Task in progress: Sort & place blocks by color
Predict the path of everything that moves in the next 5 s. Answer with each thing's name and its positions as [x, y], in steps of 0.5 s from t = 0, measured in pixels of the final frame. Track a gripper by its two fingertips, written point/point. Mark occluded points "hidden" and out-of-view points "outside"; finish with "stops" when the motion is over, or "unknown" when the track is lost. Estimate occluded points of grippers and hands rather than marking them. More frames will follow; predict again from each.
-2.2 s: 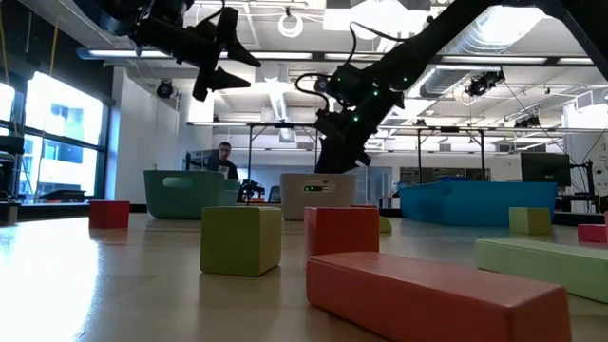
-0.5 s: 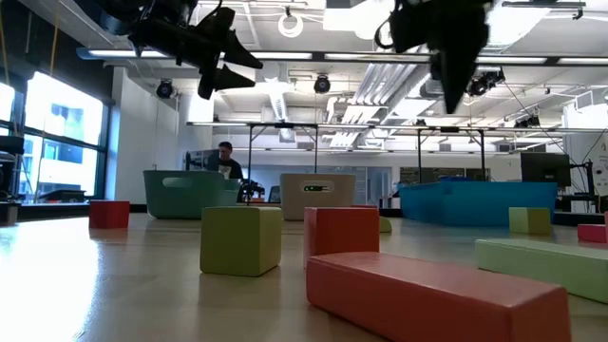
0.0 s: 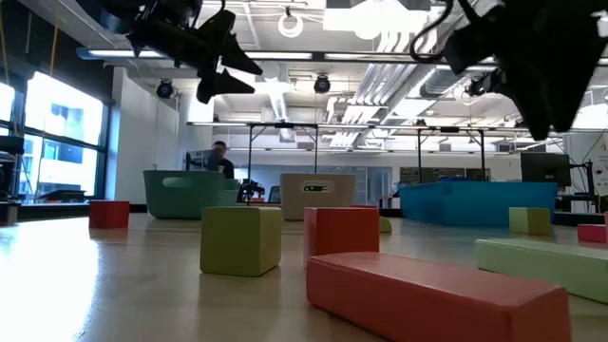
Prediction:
flat red block: [599, 234] [599, 234] [599, 234] [601, 235] [593, 218] [517, 185] [424, 150] [420, 150] [443, 172] hidden hidden
robot's left gripper: [255, 89]/[262, 73] [257, 88]/[264, 71] [257, 88]/[264, 71] [257, 88]/[264, 71] [257, 88]/[264, 71] [257, 88]/[264, 71] [255, 90]/[262, 76] [248, 97]/[258, 85] [243, 103]/[254, 92] [243, 103]/[254, 93] [253, 97]/[262, 86]
robot's right gripper: [566, 136]/[546, 143] outside/[582, 189] outside/[598, 226] outside outside [502, 170]/[501, 172] [403, 144]/[408, 143] [417, 154]/[422, 152] [437, 176]/[443, 175] [454, 188]/[462, 186] [449, 189]/[463, 186]

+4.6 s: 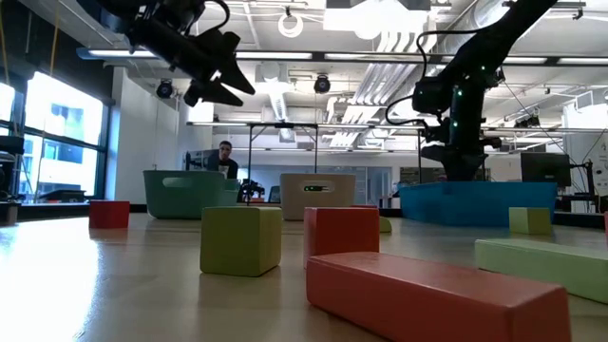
green cube: [241, 241] [241, 241] [241, 241] [241, 241] [241, 241] [241, 241] [241, 241] [241, 241] [241, 241] [246, 240] [254, 239]
robot's left gripper: [244, 103]/[255, 92] [254, 96]/[263, 84] [239, 94]/[249, 84] [252, 81]/[261, 67] [263, 64]/[272, 49] [268, 26]/[277, 8] outside outside [298, 62]/[279, 34] [286, 147]/[257, 137] [274, 202]/[238, 208]
robot's right gripper: [454, 188]/[462, 186] [445, 190]/[459, 189] [436, 176]/[451, 177] [422, 138]/[438, 144] [388, 113]/[402, 124] [387, 112]/[400, 122] [387, 112]/[400, 122] [387, 112]/[400, 122] [388, 113]/[401, 123] [390, 115]/[404, 125] [392, 117]/[406, 127]

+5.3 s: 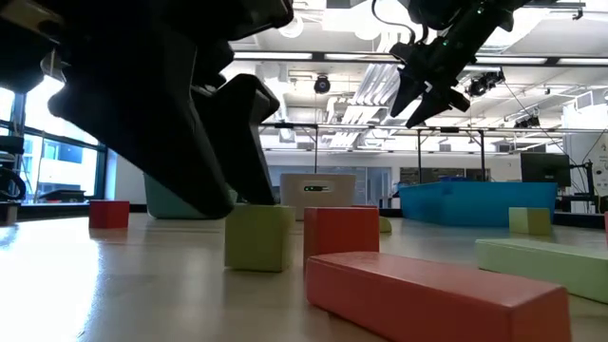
green cube: [259, 237] [264, 238] [268, 238] [273, 236] [273, 142] [255, 116] [231, 136] [207, 167] hidden hidden hidden
robot's left gripper: [272, 210]/[234, 219] [285, 226]/[255, 237] [293, 247]/[268, 261] [298, 245]/[291, 249] [285, 150]/[284, 150] [265, 111]/[269, 112] [228, 136]/[234, 137] [209, 172]/[216, 174] [207, 179]/[216, 182] [219, 169]/[227, 171] [232, 155]/[240, 156]
robot's right gripper: [393, 117]/[406, 127] [393, 117]/[406, 127] [393, 118]/[406, 127] [393, 117]/[406, 127] [393, 117]/[406, 127] [392, 116]/[405, 126] [389, 112]/[402, 125] [384, 104]/[396, 120] [382, 95]/[392, 111] [368, 133]/[379, 143] [364, 168]/[378, 174]

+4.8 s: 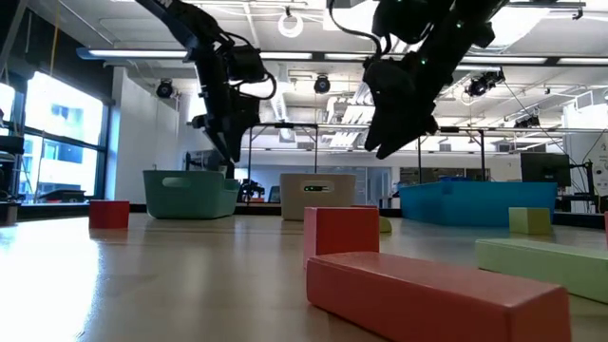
small red cube: [364, 219] [364, 219] [364, 219] [364, 219] [359, 207] [346, 177] [333, 146] [331, 165] hidden hidden hidden
robot's left gripper: [229, 158]/[237, 160] [233, 155]/[241, 156] [233, 155]/[241, 156] [234, 155]/[242, 156] [234, 155]/[242, 156] [235, 155]/[243, 155] [238, 155]/[246, 155] [238, 156]/[246, 155] [238, 156]/[246, 155] [238, 156]/[246, 155] [247, 155]/[255, 153]
robot's right gripper: [367, 152]/[378, 159] [354, 188]/[368, 190] [354, 213]/[368, 212] [360, 218]/[367, 218] [357, 198]/[364, 201] [322, 126]/[329, 130] [325, 148]/[332, 150] [323, 168]/[330, 171] [320, 153]/[335, 160] [344, 113]/[360, 127] [421, 100]/[438, 122]

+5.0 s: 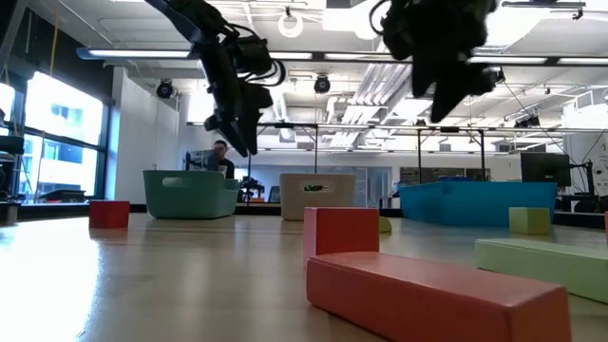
red rectangular block: hidden hidden hidden hidden hidden hidden hidden hidden [496, 81] [463, 100] [458, 130]
robot's left gripper: [247, 155]/[255, 153] [263, 150]/[272, 145] [273, 140]/[280, 133] [272, 133]/[278, 124] [272, 132]/[278, 123] [274, 132]/[280, 123] [274, 139]/[282, 131] [271, 145]/[279, 140] stops
robot's right gripper: [421, 100]/[438, 122] [597, 60]/outside outside outside outside outside outside outside [452, 78]/[463, 83] [445, 103]/[455, 102] [451, 144]/[459, 141]

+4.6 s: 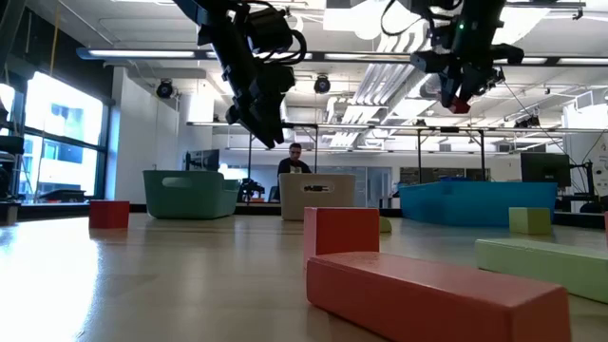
red rectangular block: [456, 104] [459, 137] [461, 171] hidden hidden hidden hidden hidden hidden hidden hidden
robot's left gripper: [273, 146]/[281, 142] [275, 145]/[284, 139] [277, 144]/[286, 138] [278, 144]/[287, 137] [281, 141]/[291, 134] [287, 127]/[297, 113] [280, 102]/[293, 77] [315, 31]/outside [305, 15]/outside [322, 125]/[345, 66] [330, 168]/[352, 133]
robot's right gripper: [447, 107]/[457, 106] [452, 153]/[459, 151] [460, 181]/[466, 181] [462, 184]/[469, 183] [457, 182]/[470, 183] [442, 146]/[455, 149] [442, 129]/[452, 134] [443, 124]/[452, 130] stops

